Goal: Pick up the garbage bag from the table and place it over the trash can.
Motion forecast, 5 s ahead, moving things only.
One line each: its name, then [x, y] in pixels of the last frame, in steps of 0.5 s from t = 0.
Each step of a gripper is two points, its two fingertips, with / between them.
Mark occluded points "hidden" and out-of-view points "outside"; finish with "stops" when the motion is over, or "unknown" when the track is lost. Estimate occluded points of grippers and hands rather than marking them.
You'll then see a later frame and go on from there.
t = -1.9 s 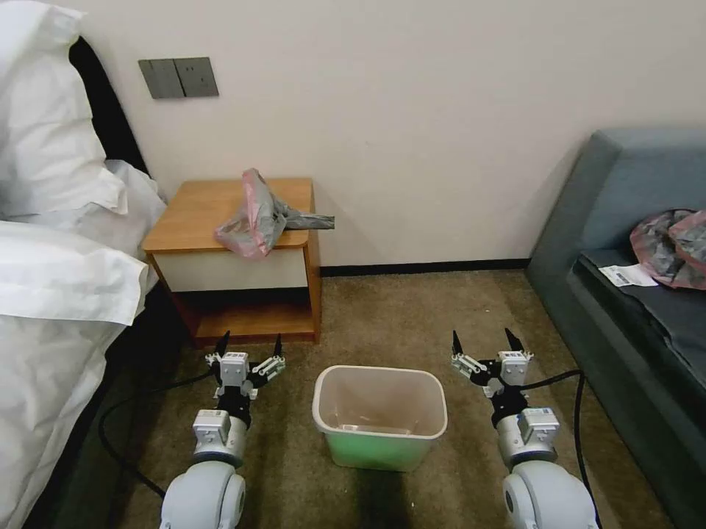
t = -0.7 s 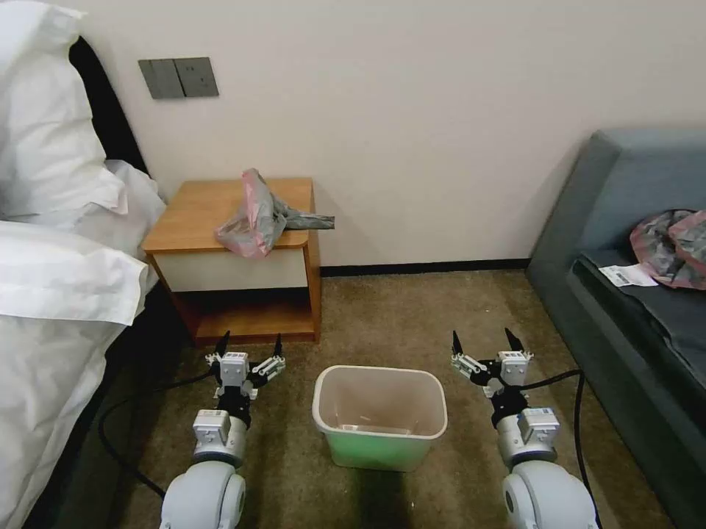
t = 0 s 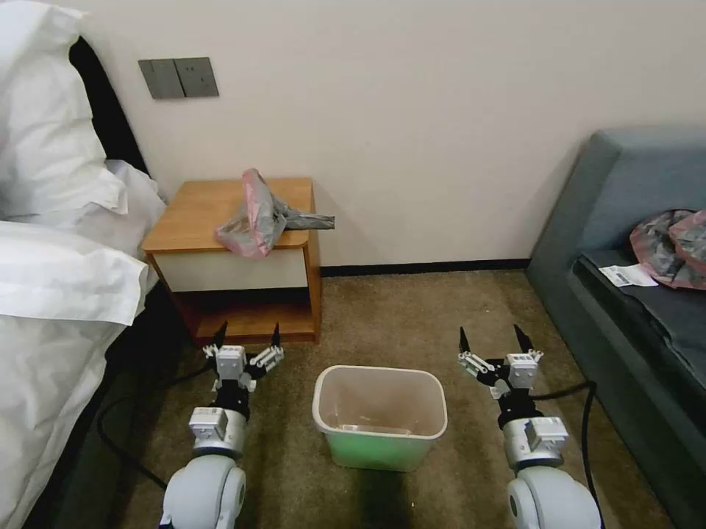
gray and pink garbage bag: [263, 218] [263, 218] [263, 218] [263, 218] [263, 218] [263, 218] [263, 218] [262, 218] [262, 218] [262, 218] [265, 247]
robot's left gripper: [226, 321]/[277, 321] [201, 287]/[253, 281] [195, 296]/[249, 290] [190, 306]/[244, 298] [206, 315]/[257, 307] [210, 318]/[260, 309] [213, 317]/[262, 309] [211, 317]/[261, 307] [214, 316]/[264, 307] [215, 317]/[265, 308] [194, 315]/[245, 304]
robot's right gripper: [518, 328]/[465, 329] [549, 323]/[487, 327] [515, 291]/[457, 299] [438, 239]/[396, 264] [372, 219]/[348, 251] [340, 207]/[324, 240] [328, 198]/[315, 232] [320, 210]/[313, 234] [320, 212]/[318, 218] [318, 214]/[318, 214] [324, 229]/[324, 229]

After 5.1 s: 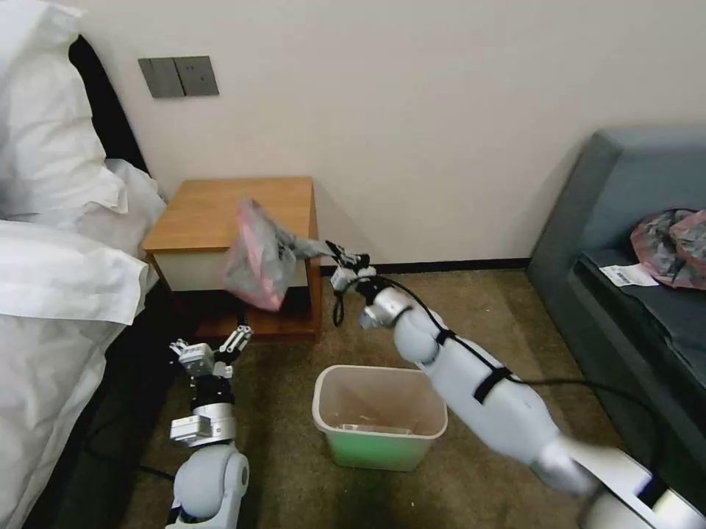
gray and pink garbage bag: [266, 256] [280, 311] [296, 370] [306, 393] [306, 398] [313, 400] [328, 399] [343, 397] stops
robot's left gripper: [189, 313]/[240, 302] [186, 309]/[237, 296] [185, 308]/[237, 295] [188, 307]/[239, 295] [194, 306]/[244, 294] [203, 306]/[252, 295] [204, 305]/[254, 293] [205, 305]/[255, 295] [227, 310]/[277, 301] [276, 368]/[323, 361] [299, 386]/[342, 380]
robot's right gripper: [326, 239]/[326, 239] [341, 292]/[341, 293] [360, 341]/[360, 341] [373, 358]/[373, 358] [380, 362]/[375, 372] [399, 355]/[384, 390] [425, 345]/[408, 391] [453, 320]/[430, 365] [471, 289]/[434, 329] [469, 287]/[429, 324] [463, 294]/[424, 331]

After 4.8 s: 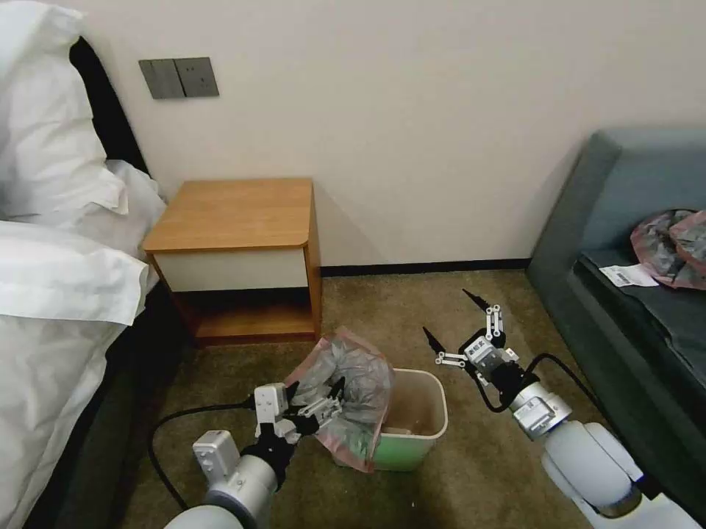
gray and pink garbage bag: [344, 397] [347, 396] [350, 396] [352, 395] [352, 395] [351, 396] [349, 398] [349, 397] [345, 390] [334, 377] [329, 368]
green trash can: [381, 419] [381, 419] [381, 419] [381, 419] [381, 419] [381, 419] [380, 419] [378, 420] [372, 412] [358, 391] [352, 378]
robot's left gripper: [299, 384]/[343, 378] [296, 385]/[336, 376] [290, 381]/[329, 371] [292, 383]/[332, 376] [284, 382]/[323, 374] [289, 386]/[329, 380] [290, 394]/[330, 388] [303, 395]/[330, 392] [318, 393]/[324, 392] [307, 380]/[311, 379] [285, 348]/[290, 348]
robot's right gripper: [466, 292]/[426, 329] [459, 300]/[420, 337] [461, 303]/[423, 339] [464, 303]/[425, 338] [464, 305]/[425, 341] [463, 305]/[424, 341] [462, 309]/[423, 344] [462, 310]/[423, 346] [463, 309]/[425, 345] [467, 295]/[420, 328] [416, 305]/[373, 341]

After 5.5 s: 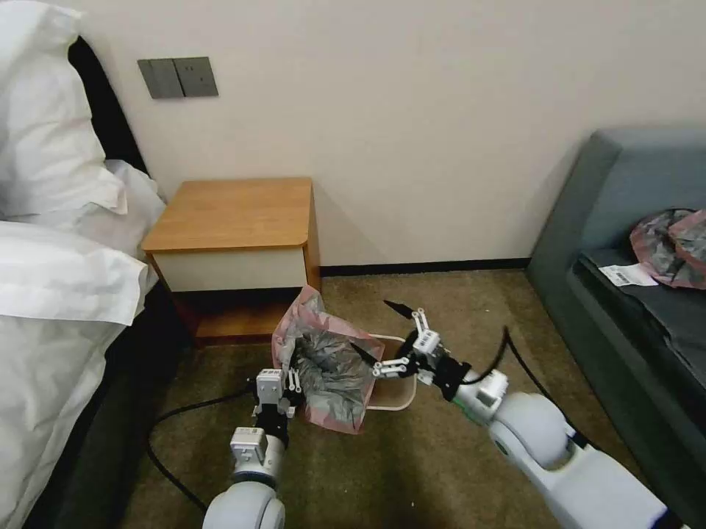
gray and pink garbage bag: [327, 361] [327, 362] [327, 363] [327, 361] [330, 357] [336, 352] [342, 348] [336, 342] [328, 355] [334, 362] [340, 369]
green trash can: [350, 371] [350, 373] [350, 374] [348, 372] [345, 365] [342, 356] [340, 347] [334, 337] [323, 353] [330, 359] [337, 365]
robot's left gripper: [289, 346]/[293, 346] [289, 347]/[294, 347] [291, 349]/[295, 349] [290, 348]/[295, 348] [280, 353]/[285, 353] [272, 342]/[277, 342] [274, 335]/[278, 334] [272, 333]/[276, 332] [262, 344]/[266, 343] [275, 339]/[279, 338] [280, 339]/[285, 339]
robot's right gripper: [389, 304]/[356, 346] [368, 311]/[342, 345] [360, 321]/[349, 335] [355, 325]/[355, 325] [372, 308]/[372, 308] [400, 311]/[400, 311] [412, 319]/[412, 319] [415, 316]/[409, 323] [438, 286]/[409, 321] [386, 277]/[356, 328] [352, 296]/[333, 346]

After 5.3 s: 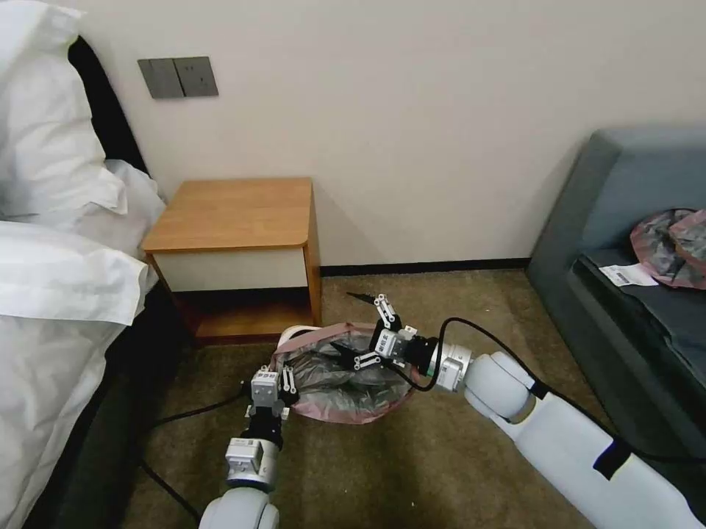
gray and pink garbage bag: [344, 374] [346, 373] [348, 372] [354, 370] [364, 369] [360, 365] [349, 363] [327, 351] [300, 326] [295, 319] [293, 316]
green trash can: [341, 368] [343, 368] [345, 369] [352, 369] [366, 371] [361, 366] [348, 361] [327, 348] [301, 322] [296, 315] [295, 313]
robot's left gripper: [283, 341]/[288, 341] [286, 342]/[290, 343] [289, 342]/[293, 342] [294, 341]/[298, 341] [315, 339]/[319, 341] [299, 334]/[303, 335] [292, 339]/[296, 339] [265, 335]/[269, 335] [231, 326]/[235, 325] [230, 323]/[233, 322] [228, 319]/[232, 317]
robot's right gripper: [351, 294]/[333, 343] [339, 306]/[330, 332] [328, 319]/[327, 320] [328, 309]/[328, 309] [323, 301]/[323, 301] [331, 295]/[329, 300] [346, 271]/[333, 302] [390, 245]/[356, 292] [430, 251]/[382, 264] [415, 281]/[376, 277] [386, 307]/[346, 305]

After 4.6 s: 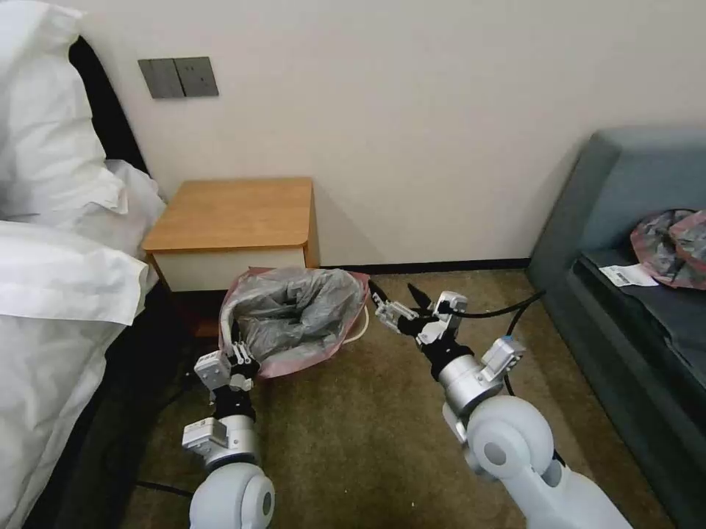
gray and pink garbage bag: [293, 317] [293, 315] [295, 314] [296, 315] [296, 315] [294, 314] [292, 313] [291, 311] [297, 308] [304, 305] [307, 301]
green trash can: [295, 314] [295, 313] [295, 312] [296, 313] [296, 313] [294, 313] [291, 312] [290, 311] [295, 308] [303, 305] [306, 301]
robot's right gripper: [412, 284]/[373, 280] [381, 310]/[342, 308] [366, 322]/[327, 319] [364, 320]/[327, 316] [357, 315]/[335, 312] [349, 311]/[348, 311] [350, 309]/[350, 309] [363, 311]/[363, 311] [371, 311]/[371, 311] [378, 308]/[378, 308] [381, 307]/[380, 307]

